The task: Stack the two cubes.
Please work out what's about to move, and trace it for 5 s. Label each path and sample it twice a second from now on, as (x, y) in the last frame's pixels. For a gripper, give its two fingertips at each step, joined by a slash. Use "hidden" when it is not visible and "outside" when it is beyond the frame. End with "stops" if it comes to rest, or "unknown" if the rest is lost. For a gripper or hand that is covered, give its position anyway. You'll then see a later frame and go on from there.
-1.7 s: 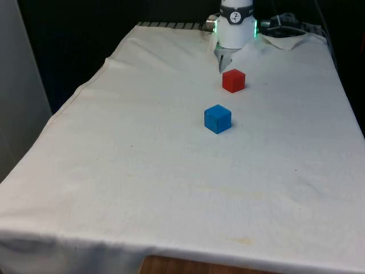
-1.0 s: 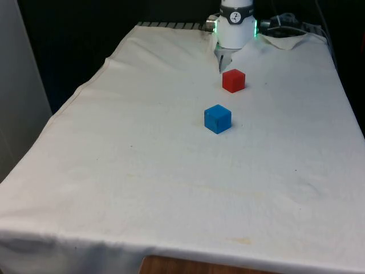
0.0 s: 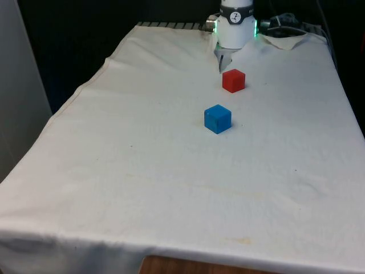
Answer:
robot gripper: outside outside outside outside (232, 7)/(265, 13) (233, 13)/(264, 19) (234, 21)/(264, 27) (235, 28)/(266, 36) (236, 37)/(266, 46) (235, 43)/(263, 51) (232, 49)/(259, 57)

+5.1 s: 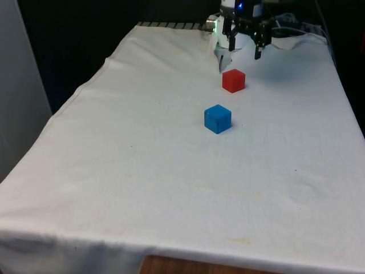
red cube: (234, 81) (234, 81) (234, 81) (234, 81) (234, 81) (234, 81) (233, 80) (232, 80) (232, 71) (232, 61) (232, 51)
robot gripper: (232, 50)/(257, 59) (230, 56)/(254, 66) (230, 62)/(253, 71) (224, 69)/(247, 78) (221, 73)/(242, 82) (221, 73)/(242, 82) (223, 74)/(238, 84) (225, 76)/(236, 86) (225, 68)/(236, 78) (225, 57)/(237, 68) (224, 47)/(237, 58)

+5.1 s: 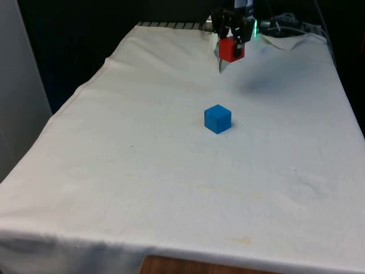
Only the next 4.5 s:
red cube: (232, 49) (230, 52) (228, 59) (227, 71) (225, 85) (222, 94) (218, 100) (217, 101) stops
robot gripper: (224, 45)/(237, 56) (222, 48)/(236, 60) (219, 56)/(235, 68) (218, 67)/(234, 79) (216, 81)/(233, 94) (213, 90)/(230, 102) (209, 96)/(226, 109) (206, 90)/(228, 102) (203, 84)/(230, 95) (201, 81)/(232, 91)

